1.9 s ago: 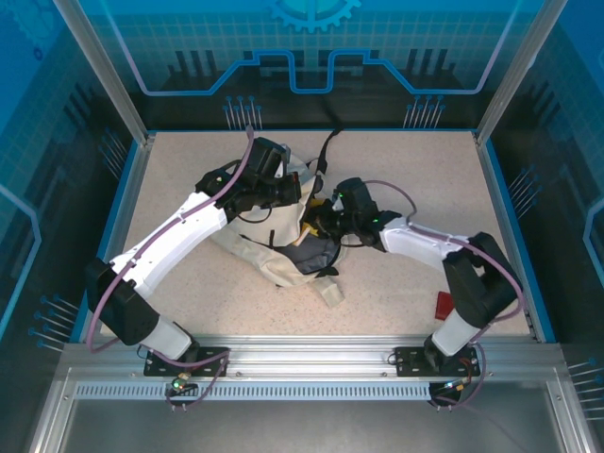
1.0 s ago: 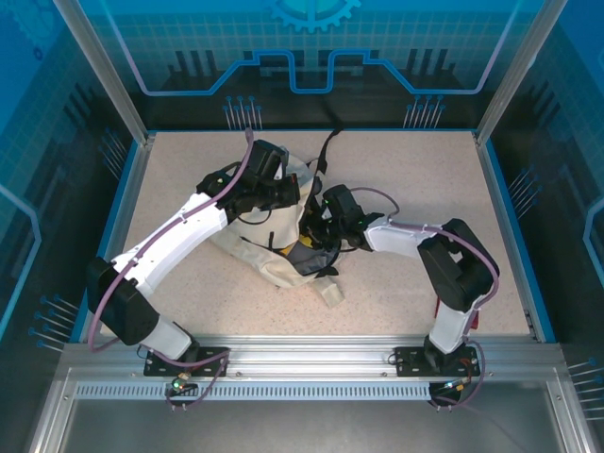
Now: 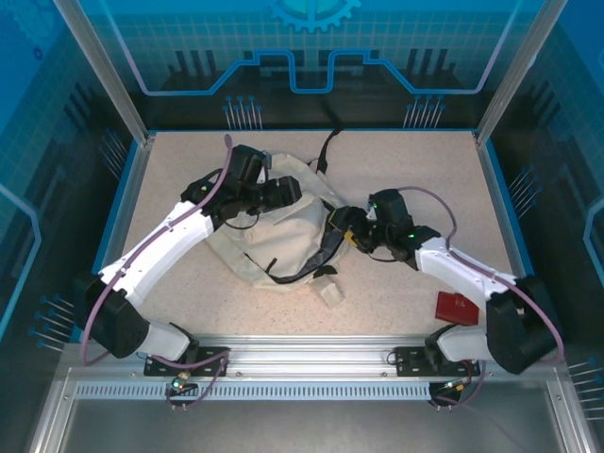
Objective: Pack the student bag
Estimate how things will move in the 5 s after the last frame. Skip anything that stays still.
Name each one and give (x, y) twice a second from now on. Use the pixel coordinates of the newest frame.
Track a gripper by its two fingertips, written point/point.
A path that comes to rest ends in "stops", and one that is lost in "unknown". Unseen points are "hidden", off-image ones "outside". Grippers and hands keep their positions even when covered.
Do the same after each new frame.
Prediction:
beige backpack: (278, 222) (280, 222) (280, 222) (297, 211) (306, 206) stops
robot's left gripper: (272, 201)/(296, 193) (227, 246)/(246, 230) (245, 240)/(253, 232) (268, 223)/(273, 219) (266, 217)/(281, 207) (237, 246)/(259, 229) (233, 247)/(257, 228) (235, 245)/(259, 227) (259, 249)/(273, 237) (271, 246)/(281, 238) (274, 246)/(277, 244)
robot's right gripper: (332, 221)/(345, 234) (333, 203)/(355, 210) (308, 221)/(324, 222) (328, 232)/(333, 232) (341, 221)/(357, 224) (299, 244)/(315, 251) (293, 254)/(305, 264) (290, 253)/(297, 258) (295, 252)/(295, 252) stops

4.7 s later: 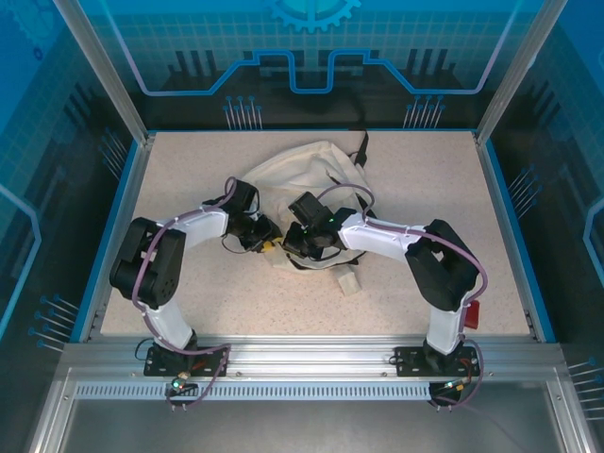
robot's left gripper: (274, 246)/(280, 240) (274, 244)/(275, 243) (273, 241)/(273, 241) (269, 236)/(270, 236) (267, 235)/(268, 235) (260, 232)/(261, 232) (241, 225)/(250, 217) (251, 253)/(264, 235) (264, 247)/(268, 241) (265, 243)/(266, 241) (259, 244)/(260, 243)
robot's right gripper: (289, 250)/(289, 250) (293, 251)/(293, 251) (303, 253)/(303, 253) (322, 250)/(322, 250) (333, 245)/(333, 245) (314, 245)/(314, 245) (286, 242)/(286, 242) (282, 242)/(282, 242) (285, 249)/(285, 249) (303, 237)/(303, 237) (335, 239)/(335, 239)

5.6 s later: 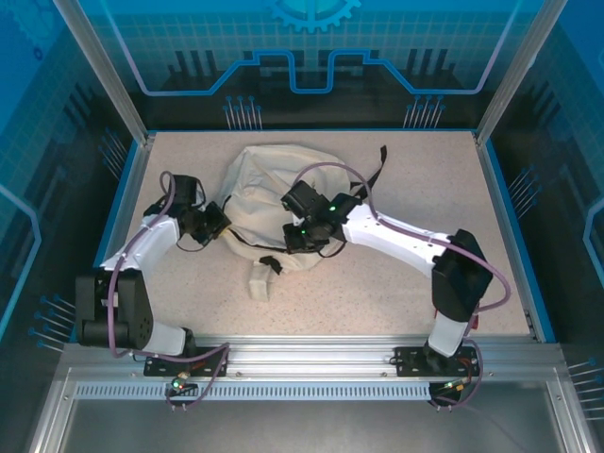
beige backpack: (283, 207) (280, 207) (279, 207) (279, 207) (279, 207) (279, 207) (275, 207) (272, 207) stops
robot's left gripper: (226, 227)/(228, 226) (209, 227)/(225, 213) (231, 254)/(243, 233) (250, 246)/(255, 231) (252, 239)/(252, 237) (249, 245)/(249, 244) (235, 243)/(236, 241) (231, 243)/(232, 241) (229, 246)/(230, 244) (227, 248)/(228, 247) (230, 233)/(231, 232)
robot's right gripper: (292, 245)/(292, 245) (268, 241)/(268, 241) (268, 237)/(268, 237) (270, 237)/(270, 237) (285, 233)/(285, 233) (318, 232)/(318, 232) (307, 233)/(307, 233) (289, 239)/(289, 239) (311, 238)/(311, 238) (307, 240)/(315, 239) (308, 222)/(325, 221)

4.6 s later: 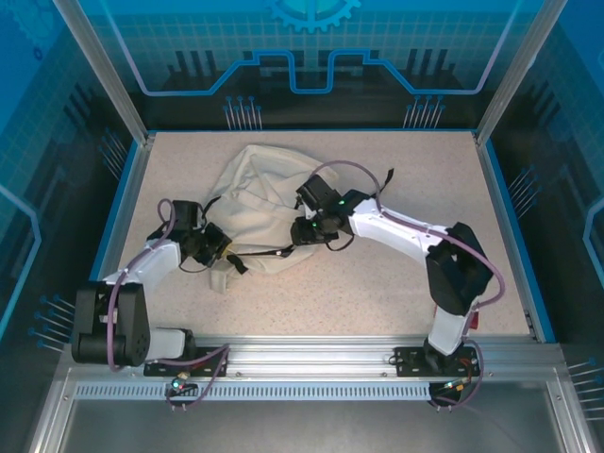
robot's left gripper: (228, 246)/(229, 244) (231, 230)/(232, 229) (215, 236)/(227, 219) (243, 264)/(254, 247) (252, 257)/(257, 249) stops
robot's right gripper: (297, 239)/(308, 238) (314, 221)/(330, 221) (312, 230)/(326, 231) (278, 250)/(293, 246) (277, 257)/(290, 253) (278, 263)/(292, 257) (272, 261)/(284, 252) (280, 263)/(286, 259) (283, 262)/(283, 262) (289, 256)/(289, 256) (306, 255)/(306, 255)

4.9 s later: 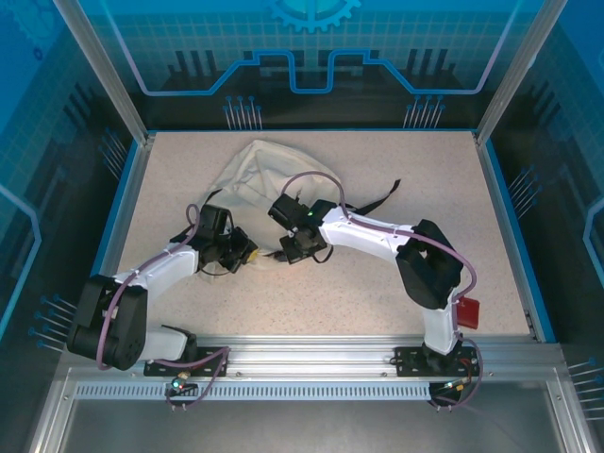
robot's right gripper: (299, 253)/(299, 253) (282, 262)/(292, 257) (273, 265)/(278, 261) (273, 264)/(279, 255) (273, 264)/(281, 255) (271, 268)/(273, 267) (269, 267)/(278, 261) (272, 266)/(280, 262) (272, 266)/(273, 266) (267, 265)/(267, 265) (283, 256)/(283, 256)

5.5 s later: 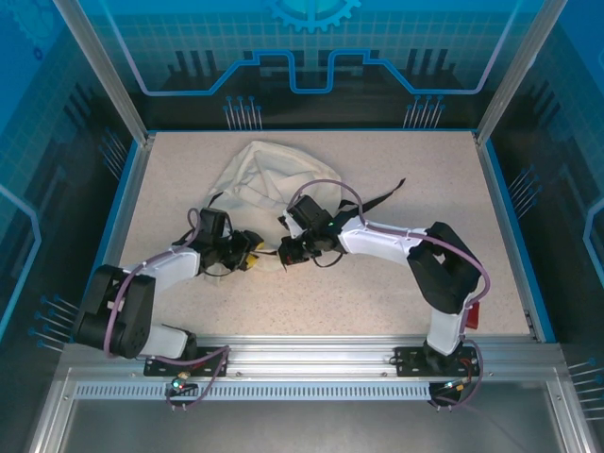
robot's left gripper: (257, 257)/(263, 245) (262, 247)/(262, 246) (264, 246)/(265, 245) (270, 246)/(270, 245) (270, 249)/(270, 248) (268, 251)/(269, 251) (268, 251)/(269, 251) (268, 251)/(269, 250) (263, 257)/(270, 245) (266, 272)/(282, 265) (282, 272)/(296, 271)
robot's right gripper: (282, 259)/(282, 259) (273, 263)/(273, 263) (280, 263)/(280, 263) (270, 260)/(270, 260) (307, 249)/(307, 249) (294, 256)/(312, 249) (293, 266)/(305, 259) (283, 271)/(283, 271) (289, 259)/(305, 255) (302, 242)/(323, 248) (300, 246)/(318, 252)

